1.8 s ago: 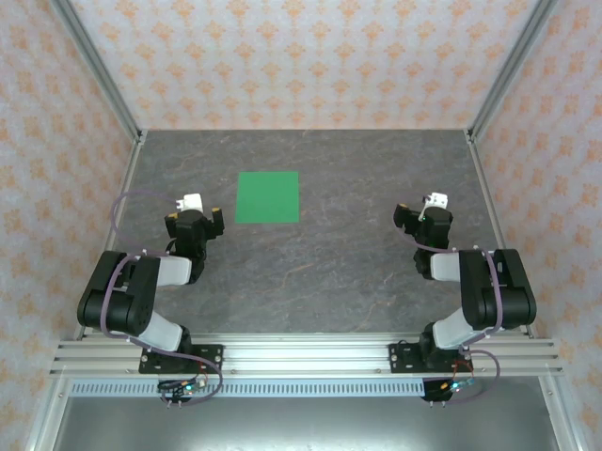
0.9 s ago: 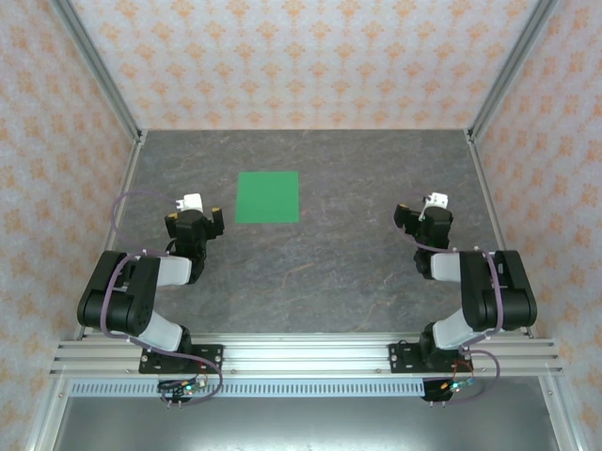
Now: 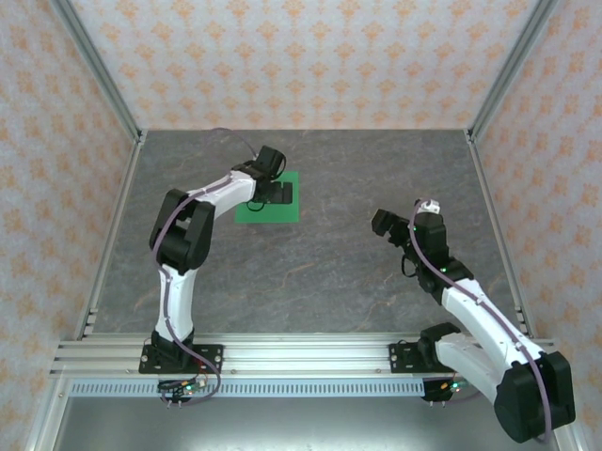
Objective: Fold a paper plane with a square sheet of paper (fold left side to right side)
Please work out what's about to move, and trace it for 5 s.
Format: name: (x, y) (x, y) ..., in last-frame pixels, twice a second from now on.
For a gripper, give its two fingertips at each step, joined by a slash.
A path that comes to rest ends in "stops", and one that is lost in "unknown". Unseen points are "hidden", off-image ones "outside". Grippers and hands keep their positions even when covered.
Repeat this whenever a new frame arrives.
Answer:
green square paper: (267, 197) (268, 197) (270, 199) (276, 215) (282, 231) (285, 237) (286, 237) (286, 237) (285, 236) (282, 236) (277, 238)
robot's left gripper: (253, 195)/(283, 195) (256, 205)/(286, 206) (260, 211)/(290, 211) (271, 238)/(302, 240) (273, 244)/(306, 246) (254, 248)/(283, 239) (260, 253)/(287, 243) (259, 253)/(286, 243) (259, 253)/(286, 244) (259, 254)/(285, 245) (246, 242)/(273, 230)
robot's right gripper: (381, 213)/(410, 224) (381, 217)/(410, 228) (381, 219)/(410, 231) (383, 219)/(411, 231) (377, 217)/(406, 229) (314, 207)/(345, 212) (297, 214)/(327, 215) (289, 225)/(319, 224) (287, 227)/(313, 227) (288, 229)/(307, 229) (287, 233)/(298, 233)

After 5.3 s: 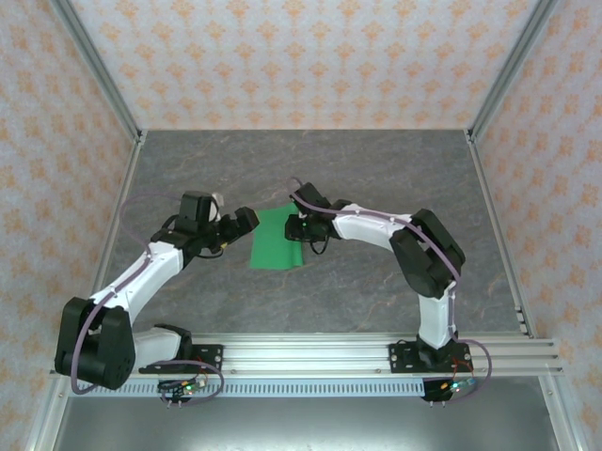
green square paper: (277, 237) (294, 215) (307, 177) (308, 165) (312, 167) (312, 173) (315, 179) (314, 182) (313, 185) (313, 208) (302, 237)
robot's left gripper: (232, 237)/(256, 221) (240, 227)/(255, 209) (250, 184)/(257, 169) (283, 176)/(290, 165) (294, 171)/(298, 162) (290, 168)/(292, 165) (289, 173)/(292, 170) (288, 179)/(292, 176) (292, 185)/(292, 185) (287, 222)/(287, 222) (280, 239)/(280, 239)
robot's right gripper: (290, 233)/(298, 234) (299, 209)/(304, 212) (313, 171)/(315, 174) (320, 161)/(320, 162) (326, 164)/(326, 165) (329, 174)/(331, 175) (334, 181)/(338, 182) (335, 183)/(340, 184) (334, 184)/(341, 186) (345, 204)/(364, 209) (330, 238)/(336, 240)

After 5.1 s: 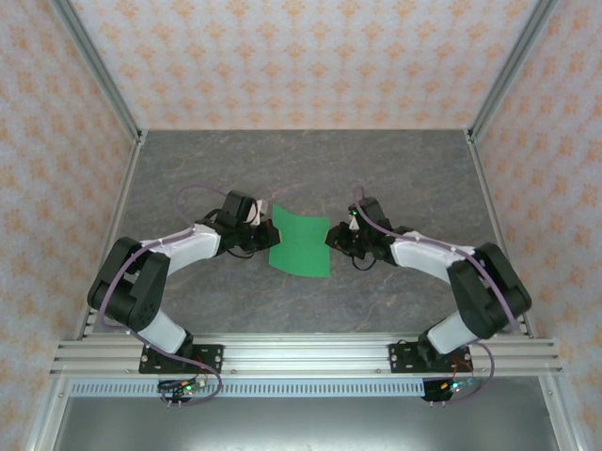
green square paper: (300, 243) (304, 245) (308, 246) (311, 246) stops
robot's left gripper: (279, 240)/(280, 240) (279, 241)/(287, 238) (297, 241)/(311, 234) (301, 243)/(311, 237) (303, 242)/(309, 238) (302, 242)/(309, 238) (292, 237)/(304, 232) (295, 244)/(309, 240) stops
robot's right gripper: (327, 240)/(332, 243) (322, 243)/(326, 245) (322, 243)/(327, 245) (325, 224)/(334, 230) (312, 227)/(319, 233) (314, 233)/(315, 234) (321, 236)/(322, 237) (324, 238)/(326, 239) (325, 235)/(335, 239) (338, 223)/(352, 228) (340, 228)/(354, 233)

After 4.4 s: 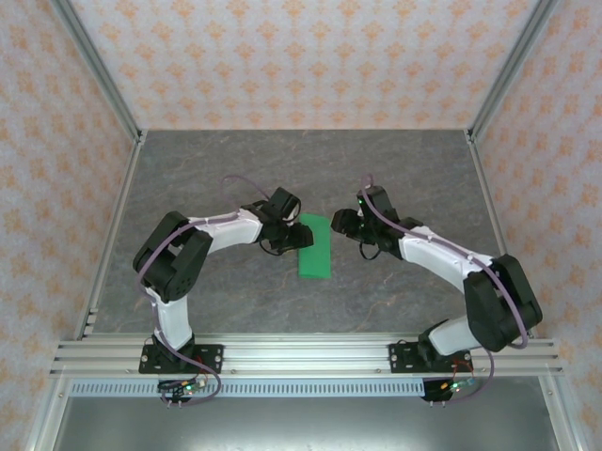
robot's left gripper: (296, 247)/(310, 244) (297, 247)/(311, 244) (296, 247)/(311, 244) (296, 247)/(312, 245) (296, 247)/(312, 245) (296, 247)/(312, 245) (296, 247)/(312, 245) (296, 246)/(313, 244) (305, 232)/(315, 231) (312, 240)/(317, 239) (302, 246)/(306, 246)
robot's right gripper: (336, 222)/(350, 227) (340, 227)/(354, 232) (340, 228)/(354, 233) (340, 229)/(354, 234) (336, 232)/(347, 236) (332, 239)/(336, 241) (328, 248)/(329, 249) stops

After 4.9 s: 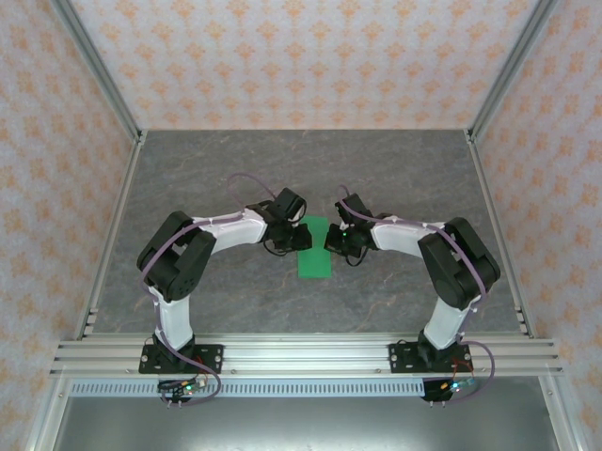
robot's left gripper: (304, 246)/(308, 245) (298, 247)/(302, 246) (297, 243)/(301, 242) (307, 240)/(310, 239) (307, 240)/(310, 239) (308, 240)/(311, 240) (309, 246)/(313, 245) (307, 252)/(311, 251) (305, 266)/(308, 266) (307, 279)/(310, 279) (305, 254)/(308, 254)
robot's right gripper: (328, 248)/(329, 248) (328, 248)/(329, 248) (328, 248)/(329, 248) (327, 248)/(329, 248) (324, 231)/(325, 232) (315, 226)/(316, 226) stops

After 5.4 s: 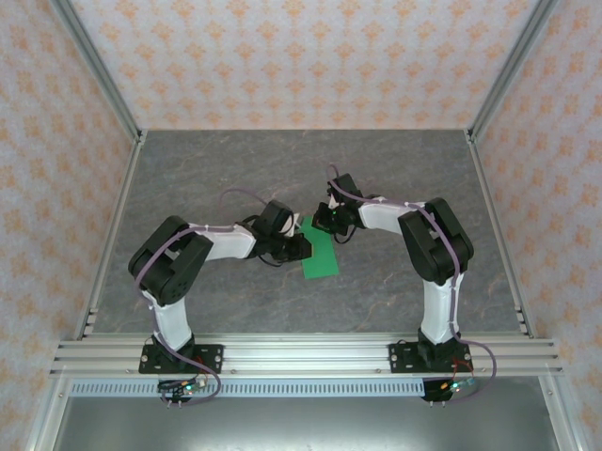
robot's left gripper: (309, 255)/(312, 254) (309, 256)/(312, 255) (309, 256)/(312, 255) (312, 250)/(315, 249) (309, 244)/(313, 243) (306, 237)/(309, 236) (301, 221)/(304, 219) (297, 214)/(301, 212) (280, 206)/(287, 203) (306, 234)/(312, 232) (305, 235)/(312, 234)
robot's right gripper: (314, 226)/(315, 227) (315, 221)/(321, 223) (325, 253)/(328, 254) (327, 262)/(330, 262) (328, 262)/(330, 262) (328, 262)/(331, 263) (328, 261)/(330, 262) (328, 263)/(330, 263) (323, 246)/(339, 249) (339, 245)/(358, 253) (336, 248)/(354, 257)

